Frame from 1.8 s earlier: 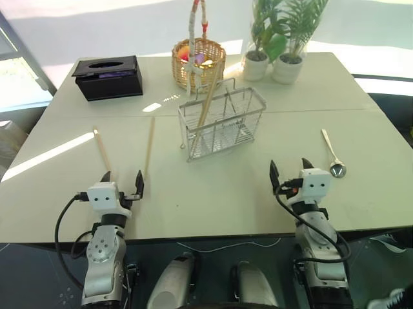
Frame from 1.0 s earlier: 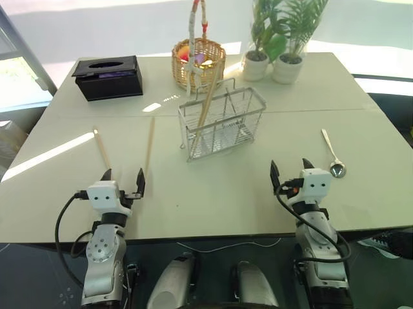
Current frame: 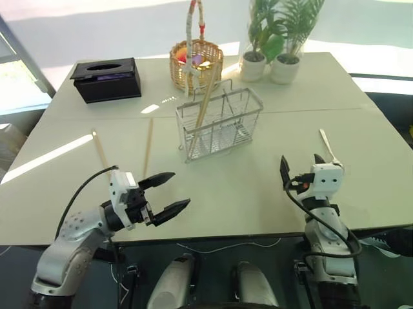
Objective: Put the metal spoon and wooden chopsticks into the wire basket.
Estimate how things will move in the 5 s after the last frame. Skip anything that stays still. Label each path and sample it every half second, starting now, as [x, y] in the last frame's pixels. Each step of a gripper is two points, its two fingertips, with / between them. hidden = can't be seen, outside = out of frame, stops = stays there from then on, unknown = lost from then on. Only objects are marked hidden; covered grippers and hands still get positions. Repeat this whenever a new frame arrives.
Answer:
metal spoon: [332, 155] [330, 154] [328, 153] [327, 153] [327, 153] [324, 152] [317, 149] [300, 72] [257, 50] [242, 68] [237, 86]
wooden chopstick: [148, 149] [146, 150] [145, 150] [144, 151] [143, 151] [143, 151] [142, 151] [143, 151] [139, 152] stops
wooden chopstick: [103, 157] [101, 158] [99, 159] [98, 160] [97, 160] [97, 161] [96, 161] [97, 160] [92, 163] stops
left gripper: [176, 174]/[190, 200] [187, 161]/[198, 194] [186, 160]/[201, 192] [185, 159]/[205, 190] [183, 157]/[203, 186] [182, 155]/[203, 184] [183, 154]/[204, 183] [166, 143]/[189, 166] [146, 137]/[172, 158] [138, 138]/[166, 159] [117, 143]/[147, 157]
right gripper: [283, 155]/[315, 154] [312, 147]/[343, 147] [312, 147]/[342, 147] [312, 147]/[341, 146] [309, 149]/[338, 148] [314, 150]/[329, 149] [313, 146]/[318, 146] [298, 73]/[302, 72] [256, 49]/[260, 47] [239, 69]/[244, 68] [236, 89]/[246, 82]

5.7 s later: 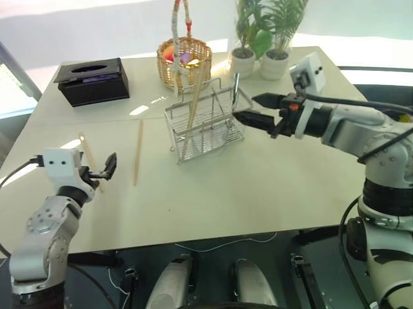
metal spoon: [232, 108] [236, 107] [239, 107] [241, 107] [236, 108] [231, 108] [237, 105] [241, 106] stops
wooden chopstick: [138, 153] [141, 151] [143, 150] [145, 149] [141, 151] [141, 153] [113, 108] [141, 44] [196, 55] [199, 66] [201, 72]
wooden chopstick: [92, 162] [94, 161] [96, 160] [99, 158] [96, 161] [90, 164] [94, 161] [97, 159] stops
left gripper: [82, 152]/[116, 153] [104, 152]/[134, 152] [121, 151]/[149, 151] [132, 148]/[159, 147] [130, 148]/[156, 147] [138, 149]/[143, 149] [110, 109]/[115, 109] [139, 29]/[143, 28] [196, 49]/[199, 49] [164, 46]/[172, 42] [123, 33]/[137, 23]
right gripper: [232, 114]/[252, 98] [227, 127]/[246, 110] [224, 135]/[243, 118] [222, 138]/[241, 122] [223, 136]/[243, 119] [223, 134]/[243, 117] [226, 134]/[247, 118] [241, 122]/[263, 106] [241, 115]/[261, 98] [237, 115]/[256, 98] [233, 120]/[250, 101]

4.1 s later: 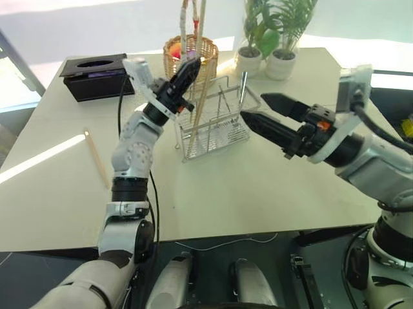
metal spoon: [240, 106] [241, 106] [241, 106] [239, 106] [246, 106] stops
wooden chopstick: [197, 61] [199, 67] [201, 73] [201, 78] [208, 77] stops
wooden chopstick: [97, 159] [97, 159] [97, 159] [96, 159] [102, 155] [103, 155] [101, 155] [96, 156] [121, 46] [185, 42] [209, 60]
left gripper: [197, 57]/[201, 58] [156, 44]/[165, 39] [114, 30]/[130, 19] [70, 68]/[96, 60] [77, 147]/[105, 145] [82, 149]/[108, 148] [83, 148]/[109, 147] [92, 153]/[97, 153] [118, 44]/[123, 44] [185, 30]/[189, 31] [208, 59]/[212, 60]
right gripper: [240, 112]/[261, 95] [236, 116]/[255, 98] [233, 120]/[249, 102] [226, 143]/[236, 120] [227, 181]/[229, 156] [225, 179]/[230, 156] [228, 174]/[235, 151] [230, 170]/[237, 149] [237, 151]/[247, 129] [246, 135]/[261, 115] [245, 133]/[261, 115]

